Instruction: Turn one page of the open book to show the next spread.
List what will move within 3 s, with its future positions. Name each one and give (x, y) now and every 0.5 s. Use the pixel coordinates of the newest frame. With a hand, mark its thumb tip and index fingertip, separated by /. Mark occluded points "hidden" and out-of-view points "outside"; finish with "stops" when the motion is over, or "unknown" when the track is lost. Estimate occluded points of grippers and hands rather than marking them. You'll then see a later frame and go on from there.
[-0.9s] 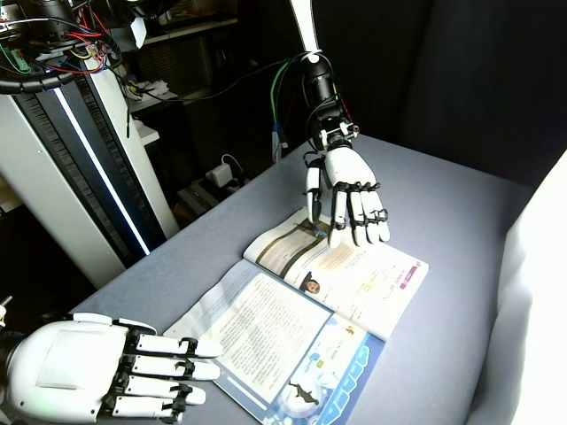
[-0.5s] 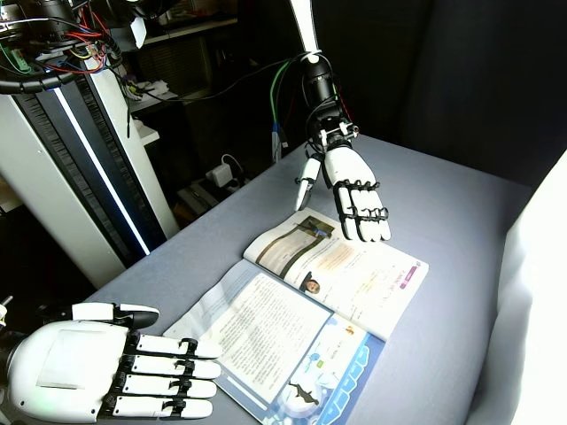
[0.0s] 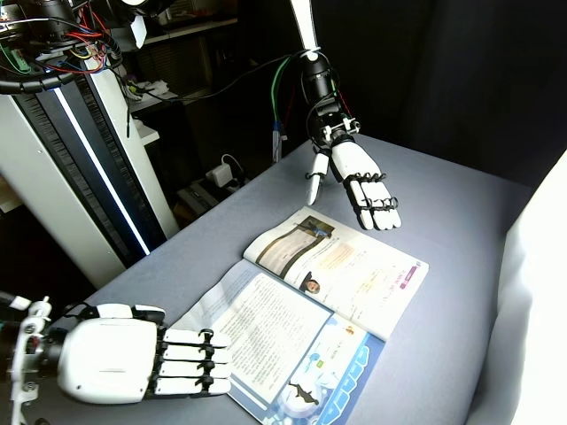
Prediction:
printed book page: (273, 345) (274, 343) (300, 314) (327, 286) (342, 269) (339, 270) (336, 271)
left white robot hand: (164, 314)/(230, 340) (172, 317)/(234, 340) (209, 277)/(267, 288) (246, 238)/(301, 236) (259, 222)/(314, 216) (236, 240)/(298, 243) (212, 258)/(282, 269)
right white robot hand: (309, 205)/(368, 228) (314, 202)/(369, 220) (314, 201)/(369, 220) (314, 200)/(369, 219) (315, 197)/(370, 215) (316, 193)/(373, 207) (318, 189)/(375, 199)

